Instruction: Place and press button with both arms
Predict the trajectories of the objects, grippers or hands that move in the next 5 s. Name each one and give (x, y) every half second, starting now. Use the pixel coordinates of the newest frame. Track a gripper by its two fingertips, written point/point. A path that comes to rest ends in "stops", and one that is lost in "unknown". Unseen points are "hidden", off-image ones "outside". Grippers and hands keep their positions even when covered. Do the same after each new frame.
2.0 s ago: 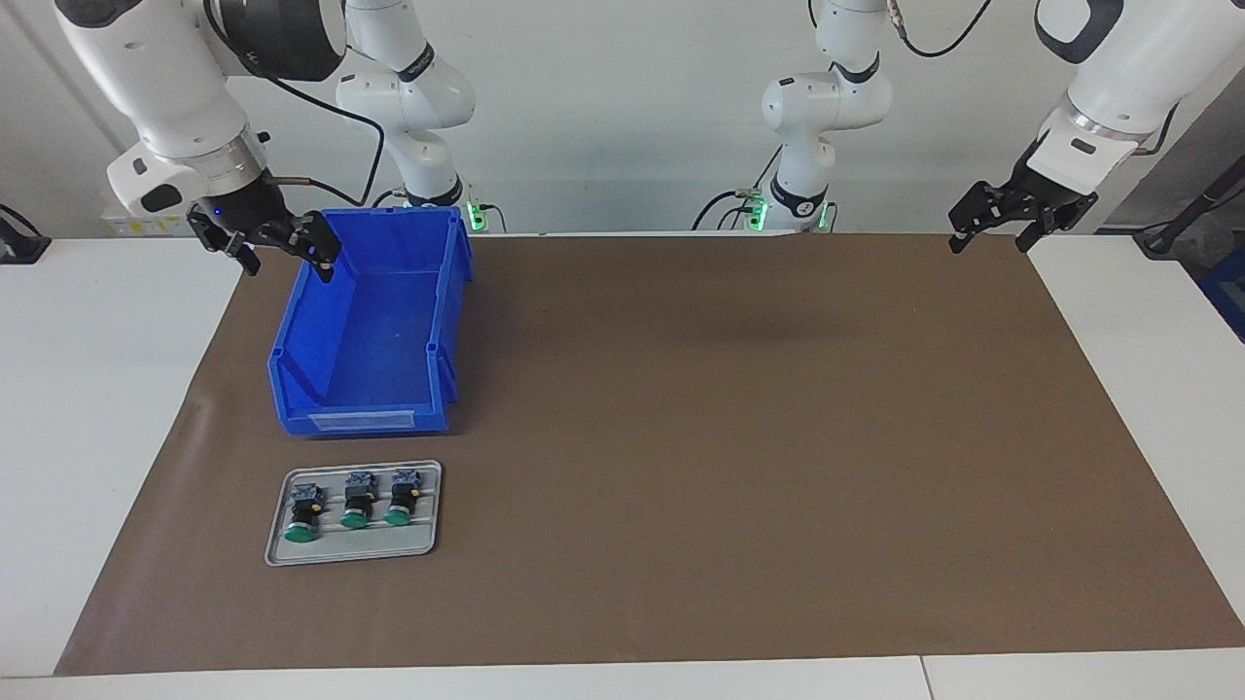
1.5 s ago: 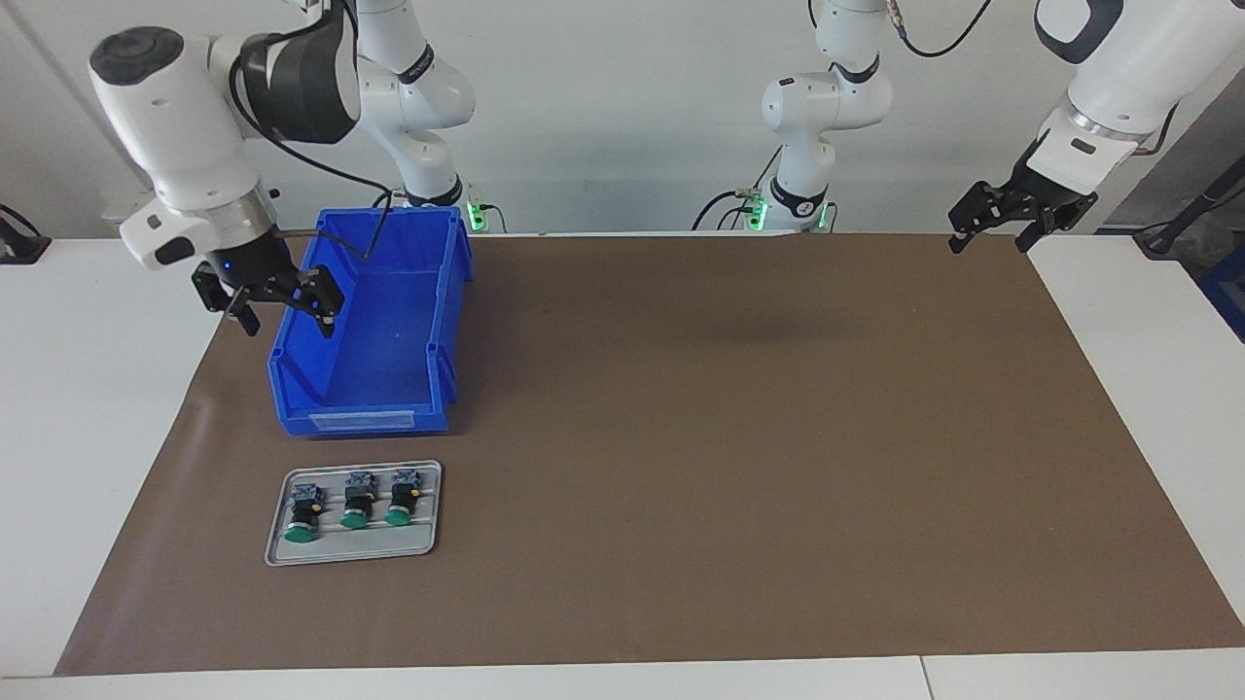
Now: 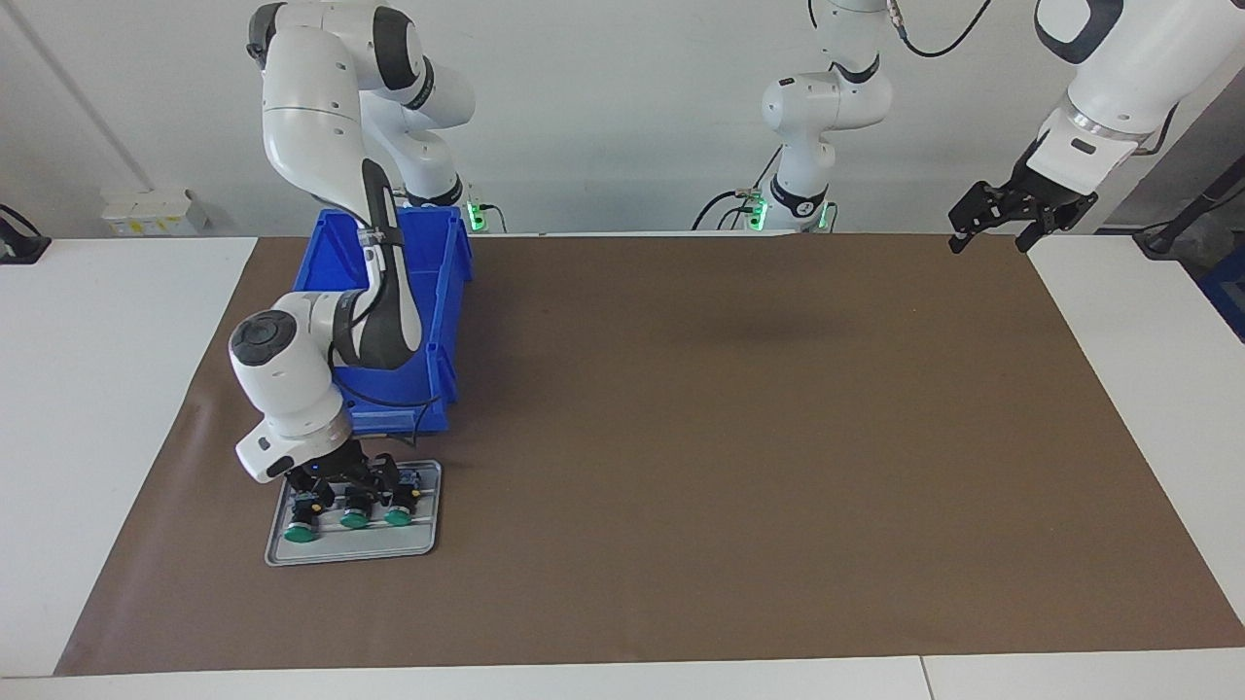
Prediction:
green-capped push button: (358, 500) (356, 501) (360, 490) (428, 440) (587, 403) (624, 394) (642, 393) stops
robot's left gripper: (960, 246)/(1022, 244) (960, 246)/(1022, 244) (960, 246)/(1022, 244) (960, 246)/(1022, 244) (960, 246)/(1022, 244) (960, 246)/(1022, 244) (960, 246)/(1022, 244) (960, 246)/(1022, 244) (950, 247)/(1014, 247) (880, 286)/(947, 300) (770, 326)/(826, 352)
robot's right gripper: (334, 503)/(384, 502) (348, 505)/(374, 505) (319, 483)/(349, 484) (437, 436)/(462, 448) (592, 396)/(606, 415) (660, 389)/(668, 409) (642, 387)/(647, 407) (638, 374)/(647, 403) (578, 375)/(601, 418) (422, 374)/(466, 409) (273, 315)/(335, 336)

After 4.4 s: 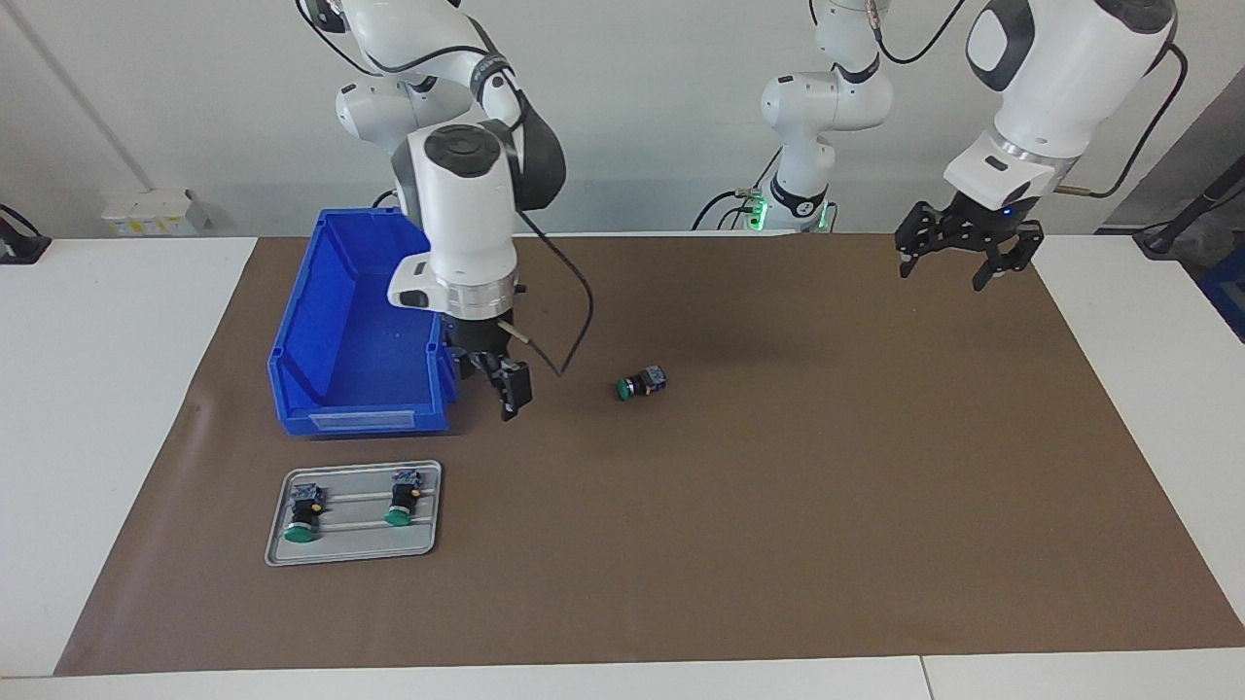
green-capped push button: (642, 383) (642, 383) (642, 383) (642, 383) (642, 383) (642, 383) (642, 383) (640, 385) (663, 393) (682, 404) (685, 403)
robot's left gripper: (909, 272)/(977, 283) (795, 315)/(855, 337) (710, 343)/(757, 374) (664, 353)/(701, 387) (625, 366)/(656, 401) (616, 369)/(646, 403) (614, 375)/(629, 394) (618, 383)/(631, 398) (639, 392)/(657, 407) (672, 404)/(688, 422) (671, 397)/(688, 416)
robot's right gripper: (466, 377)/(506, 415) (304, 329)/(362, 354) (226, 274)/(296, 286) (242, 254)/(313, 259) (255, 250)/(325, 257) stops

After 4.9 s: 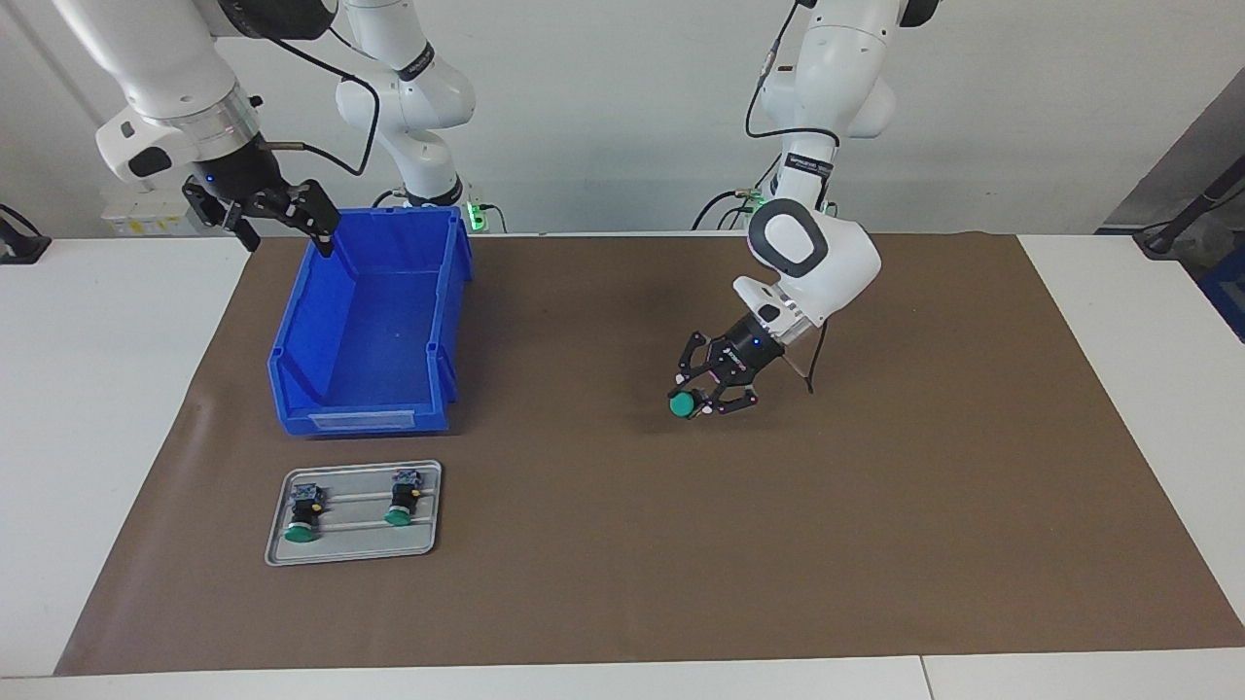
green-capped push button: (689, 404) (674, 399) (665, 387) (663, 381) (668, 384) stops
robot's left gripper: (674, 398)/(691, 416) (651, 386)/(666, 406) (651, 375)/(664, 393) (651, 368)/(664, 388) (657, 364)/(675, 390) (675, 367)/(695, 395) (693, 363)/(714, 392) (706, 352)/(727, 380) (705, 349)/(725, 377) (710, 354)/(732, 380) (697, 351)/(715, 367)

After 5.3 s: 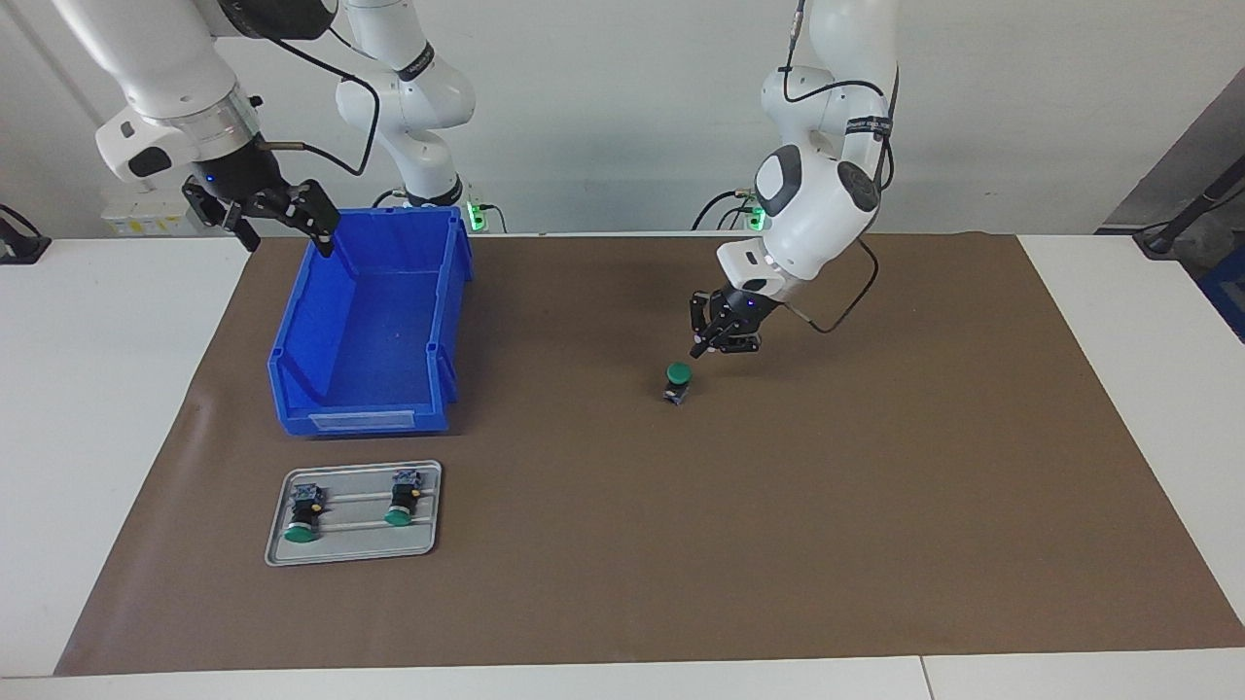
robot's left gripper: (695, 354)/(696, 354) (689, 363)/(689, 364) (678, 372)/(678, 373) (678, 370)/(679, 371) (719, 360)/(736, 368) (808, 315)/(863, 331) (900, 276)/(963, 286) (932, 274)/(1000, 282) (931, 259)/(997, 264) stops
robot's right gripper: (258, 246)/(327, 252) (258, 246)/(327, 252) (258, 246)/(327, 252) (258, 246)/(327, 252) (258, 246)/(327, 251) (260, 247)/(329, 252) (399, 275)/(467, 278) (588, 342)/(647, 356) (664, 363)/(713, 383) (655, 382)/(702, 402) (656, 385)/(699, 402)

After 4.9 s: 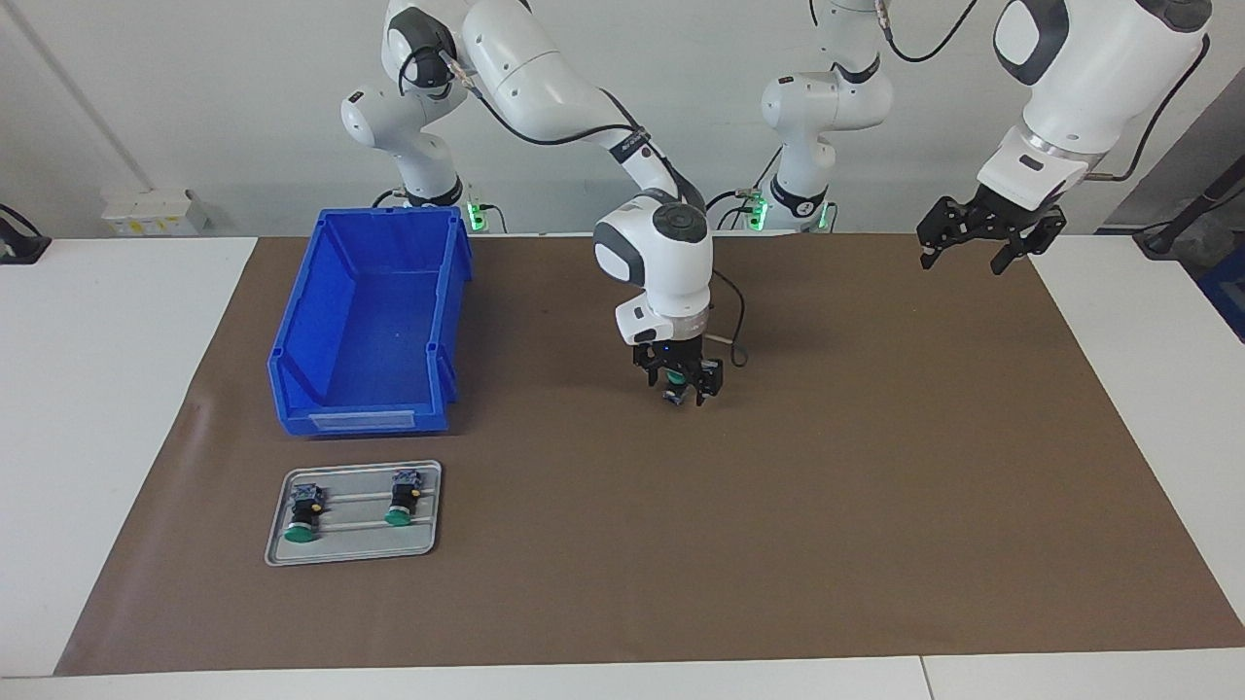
green-capped push button: (677, 383) (677, 387) (626, 387) (444, 354) (353, 356) (365, 362) (378, 370) stops
robot's right gripper: (655, 385)/(699, 403) (669, 392)/(687, 398) (590, 383)/(611, 389) (399, 354)/(422, 356) (342, 361)/(363, 362) (371, 371)/(390, 372) (376, 372)/(403, 372) (352, 371)/(404, 371) (298, 330)/(359, 328) (220, 243)/(293, 247) (237, 252)/(310, 256)

